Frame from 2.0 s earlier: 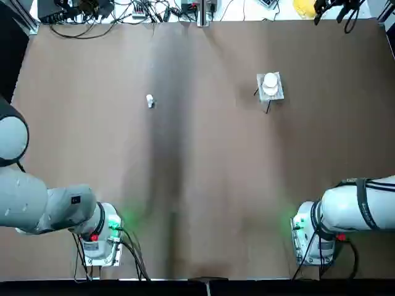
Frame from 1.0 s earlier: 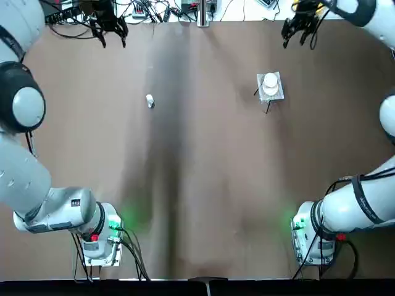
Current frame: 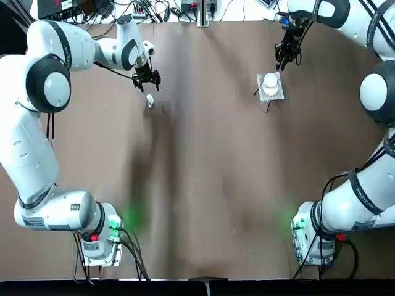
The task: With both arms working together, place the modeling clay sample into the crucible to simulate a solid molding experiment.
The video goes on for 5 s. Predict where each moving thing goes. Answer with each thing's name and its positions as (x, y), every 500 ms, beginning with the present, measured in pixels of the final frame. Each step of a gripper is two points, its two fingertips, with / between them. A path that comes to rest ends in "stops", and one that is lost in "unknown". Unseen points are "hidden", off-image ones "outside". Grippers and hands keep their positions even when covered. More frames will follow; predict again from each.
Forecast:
white modeling clay piece: (150, 101) (150, 101) (150, 101) (150, 101) (149, 99) (148, 92) (148, 84) (152, 77) (159, 70) (167, 67) (176, 66)
white ceramic crucible: (270, 80) (270, 80) (270, 81) (269, 81) (270, 81) (270, 81) (270, 81) (270, 81) (271, 80) (256, 80) (231, 82)
left gripper: (143, 92)/(158, 91) (143, 98)/(157, 95) (145, 101)/(156, 98) (147, 102)/(154, 100) (147, 101)/(153, 99) (146, 94)/(152, 92) (146, 85)/(152, 83) (149, 79)/(155, 77) (156, 71)/(163, 69) (164, 67)/(171, 65) (173, 66)/(180, 63)
right gripper: (277, 70)/(282, 70) (276, 76)/(280, 77) (275, 77)/(279, 78) (274, 77)/(278, 78) (273, 78)/(277, 80) (273, 78)/(278, 80) (273, 81)/(278, 83) (273, 83)/(276, 84) (275, 81)/(277, 82) (261, 81)/(262, 82) (236, 83)/(238, 84)

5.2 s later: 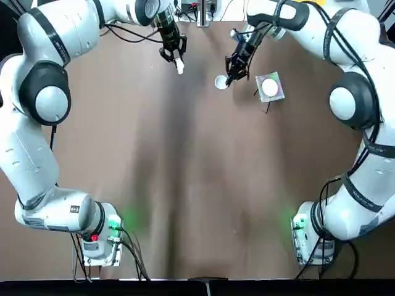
white modeling clay piece: (180, 66) (192, 69) (202, 75) (203, 77) (204, 78) (212, 76) (233, 68) (257, 60) (266, 72) (271, 75) (270, 78)
white ceramic crucible: (222, 82) (211, 82) (205, 78) (205, 78) (205, 78) (213, 76) (234, 68) (257, 60) (266, 73) (271, 75) (270, 79)
left gripper: (177, 66)/(183, 63) (189, 69)/(196, 66) (199, 76)/(205, 72) (196, 78)/(205, 68) (189, 76)/(202, 62) (152, 56)/(169, 44) (111, 39)/(131, 35) (88, 28)/(110, 31) (82, 20)/(103, 22) outside outside
right gripper: (226, 84)/(228, 85) (216, 84)/(218, 86) (209, 81)/(211, 83) (209, 81)/(211, 83) (209, 81)/(211, 83) (217, 78)/(219, 80) (238, 69)/(240, 71) (262, 60)/(264, 61) (270, 73)/(272, 74) (276, 75)/(278, 76) (275, 78)/(277, 79)

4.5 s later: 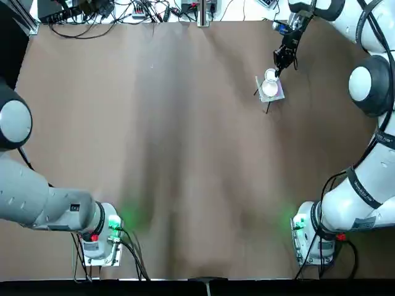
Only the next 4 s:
white modeling clay piece: (271, 75) (270, 78) (270, 81) stops
white ceramic crucible: (271, 75) (270, 78) (270, 82) stops
right gripper: (276, 75)/(278, 76) (275, 78)/(277, 79) (275, 81)/(277, 82) (275, 81)/(277, 83) (275, 76)/(279, 77) (275, 70)/(280, 72) (283, 58)/(292, 58) (304, 35)/(321, 31) (312, 24)/(333, 20)

